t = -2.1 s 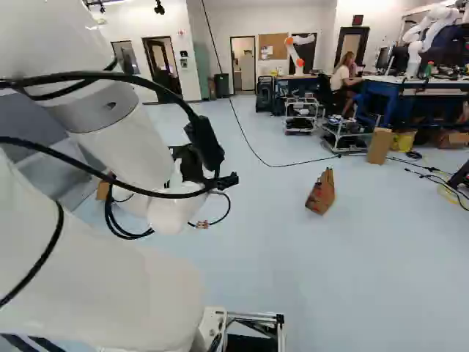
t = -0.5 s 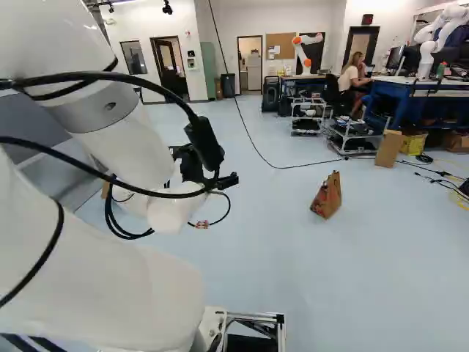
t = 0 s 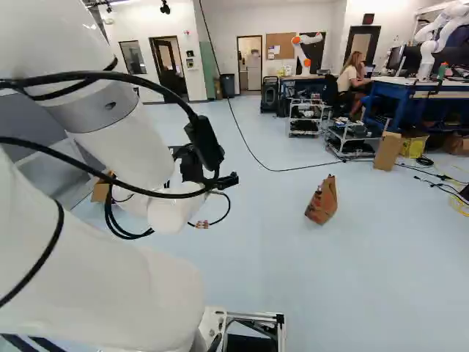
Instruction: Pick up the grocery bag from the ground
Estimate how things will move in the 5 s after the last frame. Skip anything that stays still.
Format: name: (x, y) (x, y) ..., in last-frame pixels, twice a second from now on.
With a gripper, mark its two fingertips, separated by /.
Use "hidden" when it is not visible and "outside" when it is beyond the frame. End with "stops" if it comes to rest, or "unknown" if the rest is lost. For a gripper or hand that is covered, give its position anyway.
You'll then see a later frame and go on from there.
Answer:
brown paper grocery bag: (322, 202) (313, 207) (295, 210) (275, 213) (257, 217) (251, 226) (247, 240) (244, 249) stops
robot's right gripper: (203, 174)/(235, 175) (203, 174)/(235, 175) (203, 174)/(235, 175) (203, 174)/(235, 175) (203, 174)/(235, 175) (203, 174)/(235, 175) (203, 174)/(235, 175) (205, 171)/(237, 171) (209, 165)/(238, 165) (212, 170)/(240, 170) (213, 179)/(241, 180)

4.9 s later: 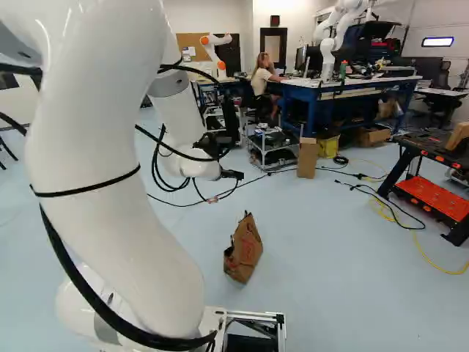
robot's right gripper: (213, 177)/(240, 178) (214, 188)/(241, 189) (216, 196)/(242, 197) (218, 198)/(243, 199) (219, 203)/(243, 204) (220, 208)/(243, 209) (220, 213)/(243, 214) (221, 217)/(244, 219) (223, 219)/(243, 227) (223, 224)/(243, 231) (224, 227)/(244, 235)

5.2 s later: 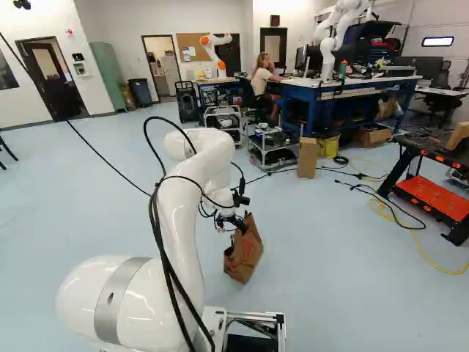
brown paper grocery bag: (244, 250) (244, 250) (244, 250) (242, 250) (240, 250) (238, 249) (237, 244) (237, 241) (236, 236) (236, 232) (235, 228)
robot's right gripper: (225, 228)/(244, 235) (227, 229)/(246, 236) (229, 229)/(247, 236) (230, 232)/(248, 239) (236, 236)/(243, 239) (238, 236)/(240, 236) (238, 232)/(239, 233) (238, 228)/(239, 229) (238, 224)/(239, 225) (237, 220)/(239, 221) (237, 216)/(238, 216)

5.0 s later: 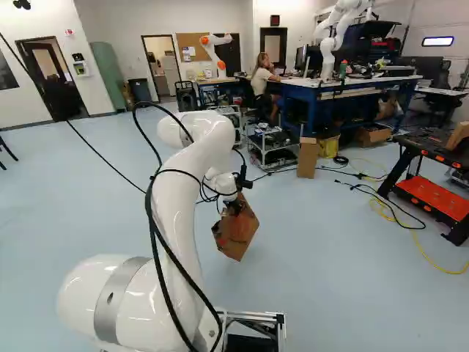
brown paper grocery bag: (235, 228) (234, 224) (231, 224) (227, 223) (222, 225) (219, 228) (217, 230) (218, 225) (219, 216) (220, 205) (220, 198)
robot's right gripper: (237, 216)/(238, 216) (236, 212)/(238, 212) (233, 211)/(235, 211) (229, 210)/(230, 210) (224, 210)/(226, 211) (221, 216)/(222, 216) (220, 216)/(222, 216) (220, 210)/(222, 211) (221, 202)/(223, 202) (221, 190)/(223, 190) (220, 181)/(222, 181)

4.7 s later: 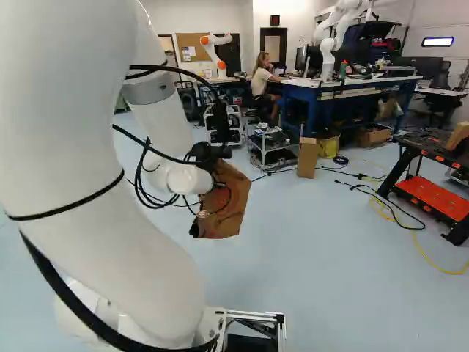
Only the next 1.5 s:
robot's right gripper: (221, 186)/(223, 186) (220, 178)/(222, 178) (219, 174)/(222, 175) (219, 173)/(221, 173)

